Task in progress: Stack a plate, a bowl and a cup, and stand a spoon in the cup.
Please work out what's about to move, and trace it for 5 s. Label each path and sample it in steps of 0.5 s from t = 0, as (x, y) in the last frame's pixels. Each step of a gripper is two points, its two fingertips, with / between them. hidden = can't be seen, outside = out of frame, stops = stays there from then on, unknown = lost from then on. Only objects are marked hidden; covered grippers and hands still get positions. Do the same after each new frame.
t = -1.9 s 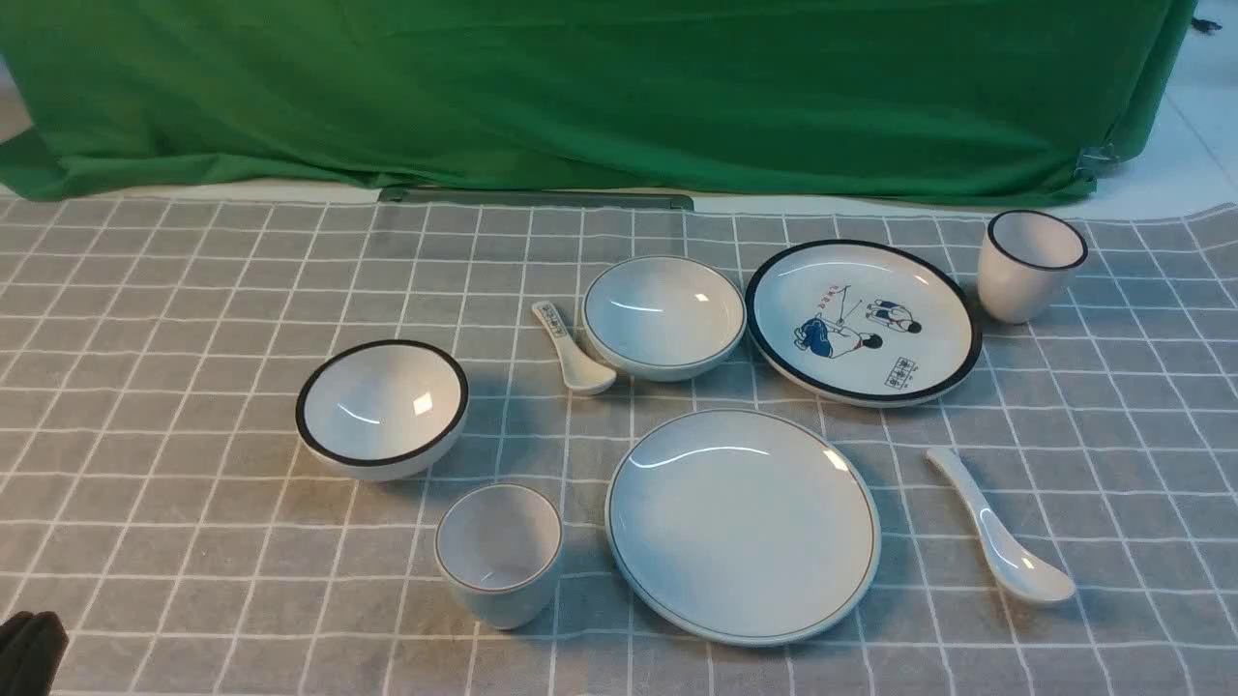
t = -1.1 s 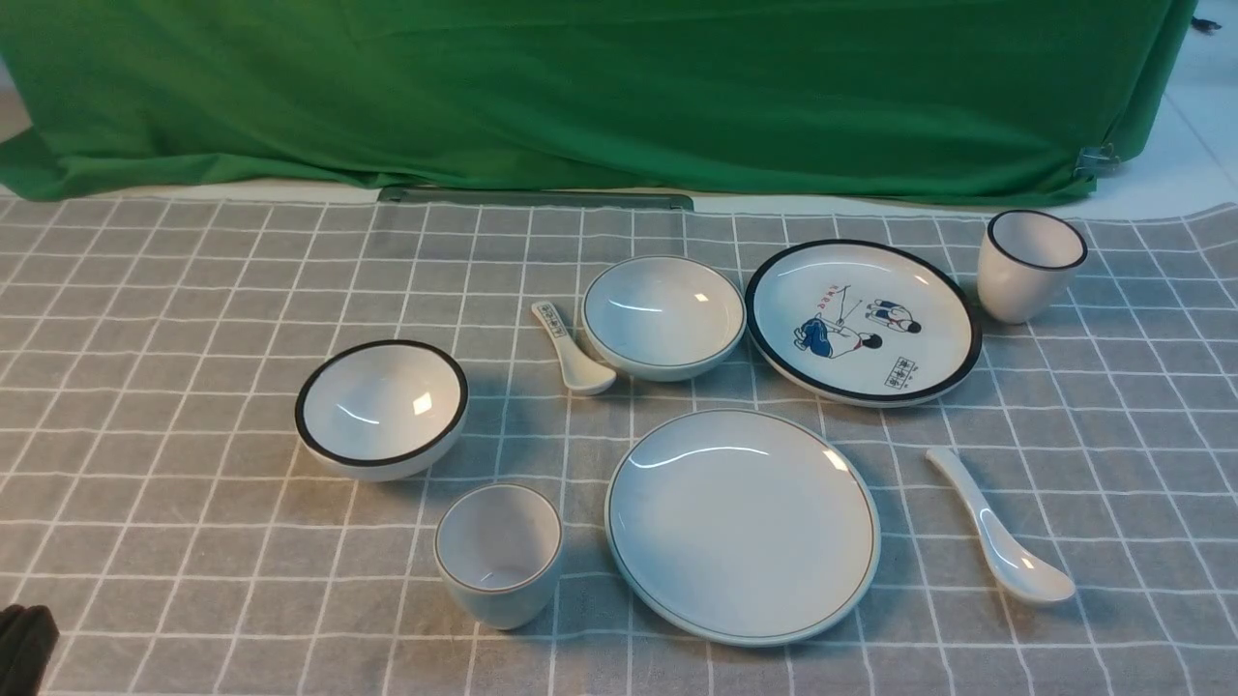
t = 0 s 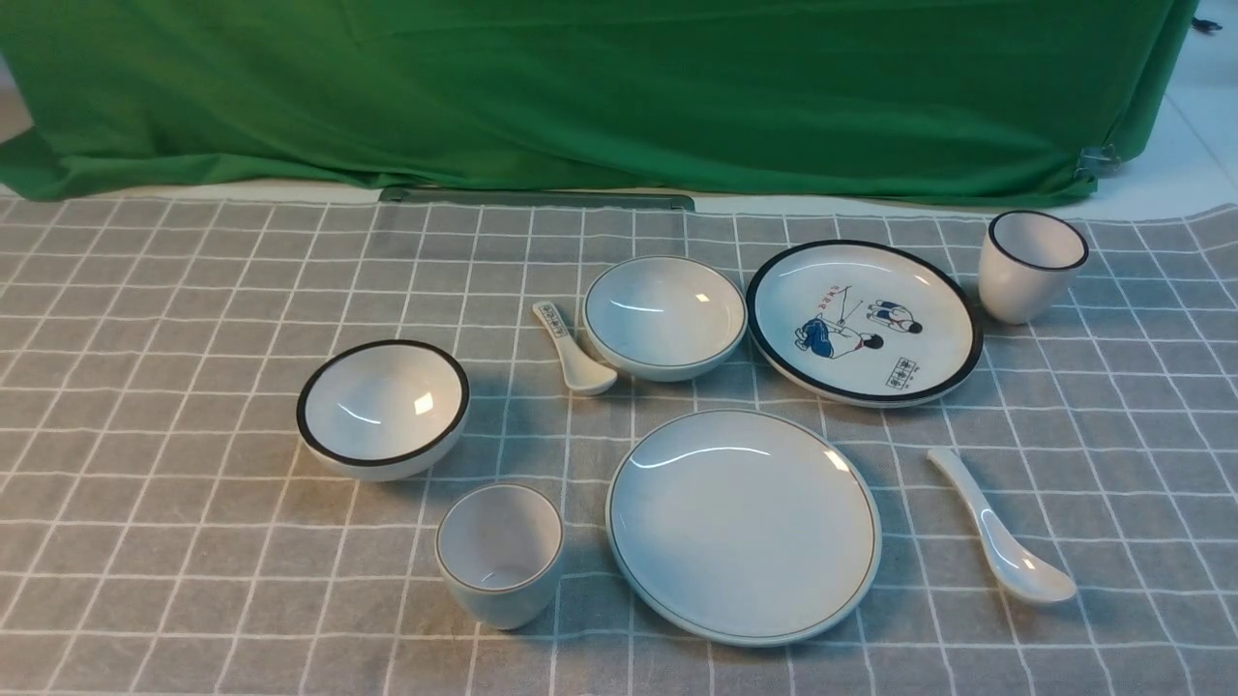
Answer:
white bowl with thin rim: (663, 319) (663, 319) (663, 319) (665, 302) (667, 285) (669, 269) (710, 384) (744, 484) stops
robot's left gripper: outside (375, 217)/(376, 217) (577, 184)/(578, 184) (578, 244)/(622, 251) (604, 294)/(646, 299) (618, 252)/(622, 253) (701, 393)/(705, 395) (695, 452)/(699, 453) (675, 445)/(720, 461) (513, 404)/(515, 405) (450, 472)/(484, 482)
robot's right gripper: outside outside outside outside outside outside outside outside outside (1233, 491)/outside (1232, 483)/outside

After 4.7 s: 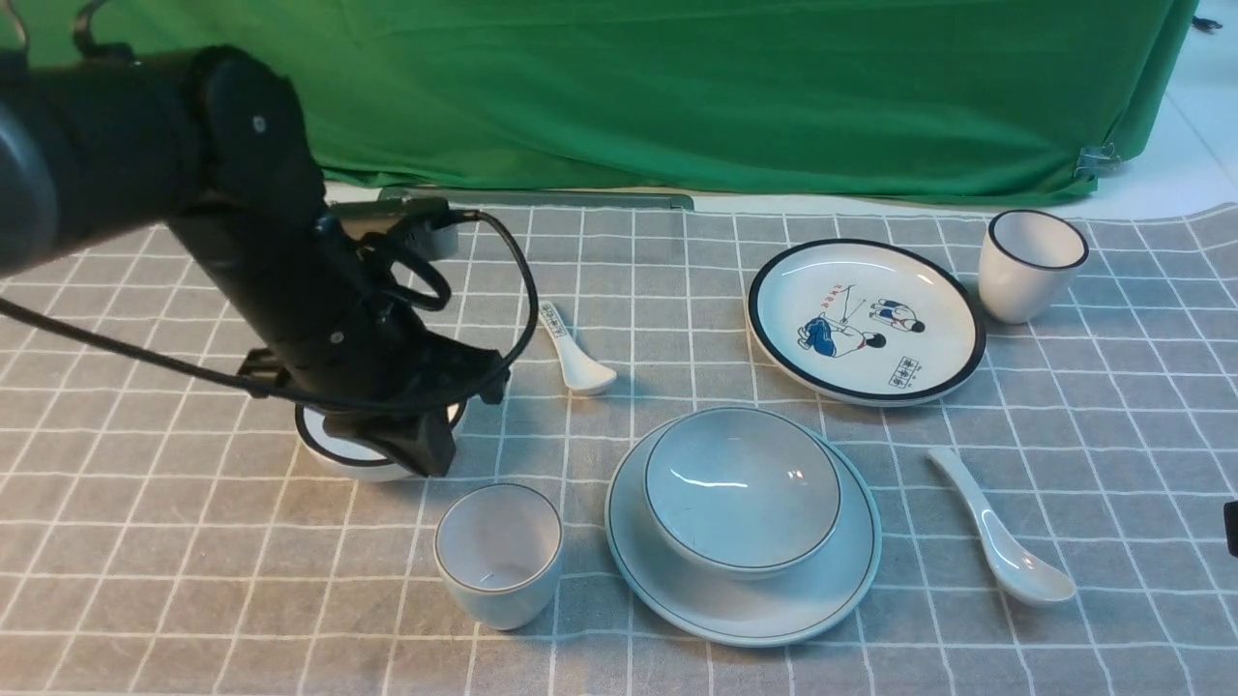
white cup with thin rim: (499, 555) (502, 548) (505, 541) (639, 477) (720, 446) (725, 460) (733, 465) stops
robot's left gripper: (441, 465)/(444, 465) (444, 486)/(509, 512) (471, 526)/(479, 529) (666, 376)/(670, 378) (691, 436)/(694, 437) (686, 455)/(694, 458) (672, 430)/(728, 450) (688, 264)/(696, 267) (500, 445)/(500, 445) (440, 537)/(441, 538) (434, 549)/(436, 550)
robot's right gripper: (1232, 484)/outside (1232, 483)/outside (1231, 484)/outside (1230, 478)/outside (1220, 496)/(1236, 491) (1201, 495)/(1218, 490) (1202, 480)/(1219, 475) outside (1215, 486)/(1233, 485) (937, 457)/(1003, 442) (923, 483)/(960, 474)

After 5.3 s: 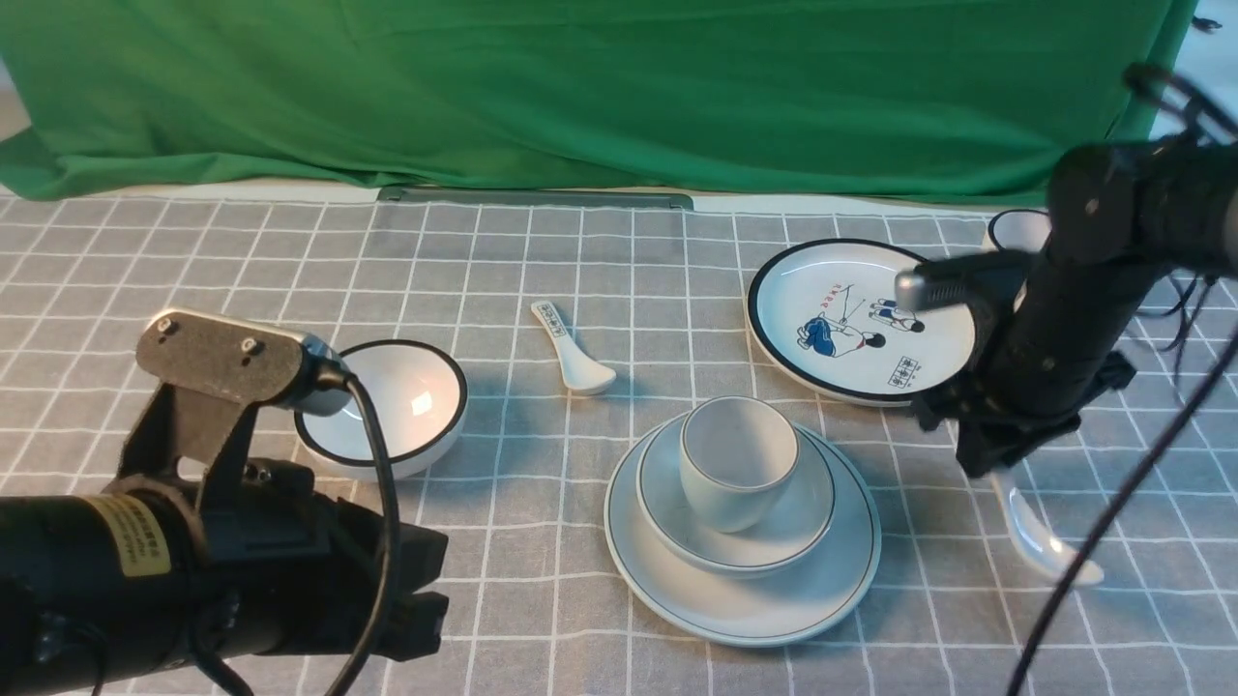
large plain white spoon: (1031, 512) (813, 342) (709, 307) (702, 346) (708, 376) (714, 406) stops
robot's left gripper: (433, 551)/(435, 552) (436, 512)/(438, 513) (427, 502)/(429, 503) (426, 495)/(427, 496) (426, 493)/(427, 494) (425, 494)/(427, 495) (424, 496)/(426, 497) (332, 436)/(334, 437) (188, 414)/(190, 415) (133, 431)/(135, 433) (27, 616)/(29, 616)
robot's right gripper: (939, 469)/(961, 464) (751, 157)/(779, 146) (652, 224)/(678, 212) (684, 275)/(711, 262) (671, 311)/(715, 287) (798, 317)/(811, 310) outside outside outside stops

